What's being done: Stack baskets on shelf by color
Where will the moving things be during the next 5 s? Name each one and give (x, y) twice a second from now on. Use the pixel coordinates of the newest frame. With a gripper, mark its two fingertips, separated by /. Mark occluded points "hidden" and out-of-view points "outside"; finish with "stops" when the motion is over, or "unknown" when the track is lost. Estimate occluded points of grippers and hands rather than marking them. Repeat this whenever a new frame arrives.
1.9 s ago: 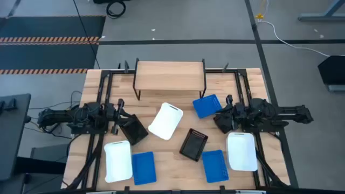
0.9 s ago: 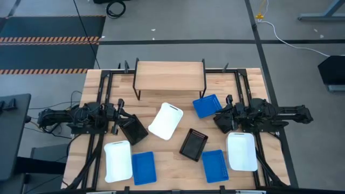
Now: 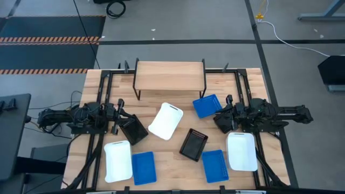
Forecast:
robot's left gripper: (135, 118)/(135, 120) (135, 118)/(135, 120) (133, 115)/(133, 117) (129, 112)/(129, 114) (112, 102)/(112, 104) (113, 95)/(113, 97) (117, 90)/(117, 95) (125, 93)/(125, 100) (142, 99)/(142, 106) (160, 109)/(160, 116) (161, 116)/(161, 123)
robot's right gripper: (215, 114)/(215, 112) (215, 114)/(215, 112) (215, 114)/(215, 112) (215, 114)/(215, 112) (221, 108)/(220, 106) (225, 101)/(225, 99) (221, 95)/(222, 89) (223, 115)/(225, 109) (234, 126)/(234, 119) (232, 132)/(233, 125) (234, 133)/(234, 127)

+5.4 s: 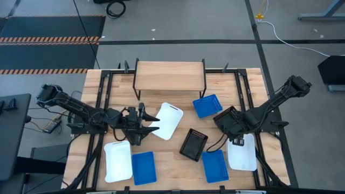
white plastic basket: (241, 151) (241, 152) (236, 147) (217, 120) (200, 97) (196, 88) (192, 79) (190, 74) stops
blue plastic basket: (215, 166) (215, 166) (214, 166) (210, 168) (207, 169) stops
robot's left gripper: (160, 120)/(159, 128) (160, 121)/(159, 128) (160, 121)/(159, 128) (160, 121)/(159, 128) (160, 120)/(159, 128) (161, 107)/(162, 113) stops
robot's right gripper: (234, 134)/(234, 129) (233, 136)/(233, 136) (230, 130)/(230, 130) (212, 100)/(212, 100) (197, 73)/(197, 73) (190, 55)/(190, 55) (190, 55)/(191, 52) (191, 71)/(191, 65) (190, 86)/(190, 80) (194, 89)/(194, 83) (196, 88)/(196, 82)

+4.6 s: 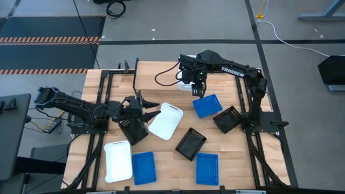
blue plastic basket: (208, 106) (208, 106) (208, 106) (208, 106) (208, 106) (211, 106) (208, 111) (189, 112) (168, 98) (166, 80) (164, 73)
robot's left gripper: (160, 105)/(161, 111) (160, 105)/(161, 111) (160, 105)/(161, 111) (158, 104)/(159, 111) (152, 106)/(152, 113) (152, 112)/(151, 119) (151, 113)/(151, 120) (151, 113)/(151, 120) (151, 113)/(151, 120) (151, 112)/(151, 119) (151, 108)/(151, 115)
robot's right gripper: (195, 89)/(195, 83) (195, 89)/(195, 83) (194, 97)/(196, 91) (199, 112)/(202, 107) (197, 114)/(200, 110) (200, 114)/(203, 111) (205, 120)/(205, 120) (188, 125)/(188, 125) (171, 111)/(171, 111) (167, 93)/(167, 93) (164, 86)/(164, 86)

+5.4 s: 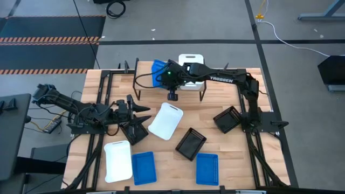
robot's left gripper: (151, 109)/(151, 116) (151, 109)/(151, 116) (151, 108)/(152, 115) (145, 90)/(149, 96) (137, 70)/(143, 74) (144, 67)/(149, 71) (148, 57)/(153, 61) (144, 61)/(149, 65) (146, 61)/(151, 63) (151, 57)/(156, 60) (154, 54)/(159, 57)
robot's right gripper: (164, 87)/(164, 87) (166, 86)/(166, 85) (166, 85)/(167, 79) (186, 101)/(187, 94) (188, 101)/(189, 94) (189, 98)/(190, 90) (190, 97)/(191, 90) (190, 92)/(191, 85) stops

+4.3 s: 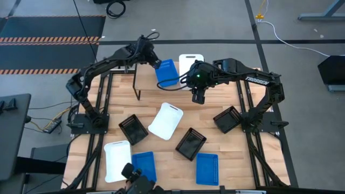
robot's left gripper: (151, 56)/(156, 59) (155, 54)/(159, 57) (148, 59)/(152, 62) (152, 63)/(156, 67) (154, 59)/(158, 63) (145, 64)/(148, 69) (138, 92)/(141, 97) (134, 118)/(137, 124) (137, 131)/(140, 136) (138, 133)/(142, 138) (139, 136)/(143, 141)
robot's right gripper: (190, 91)/(191, 84) (190, 90)/(191, 83) (191, 91)/(192, 83) (191, 89)/(193, 82) (191, 89)/(193, 82) (189, 89)/(190, 82) (186, 103)/(186, 96) (191, 124)/(190, 117) (193, 136)/(193, 130) stops

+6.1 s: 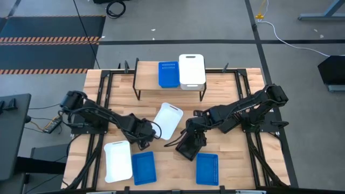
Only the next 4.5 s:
black plastic basket: (133, 128) (135, 124) (144, 98) (144, 81) (147, 73) stops
robot's left gripper: (140, 133)/(143, 139) (138, 134)/(138, 134) (148, 110)/(148, 111) (147, 91)/(147, 91) (147, 82)/(147, 83) (149, 85)/(149, 86) (147, 86)/(147, 87) (145, 88)/(146, 89) (144, 84)/(145, 86) (145, 83)/(145, 87)

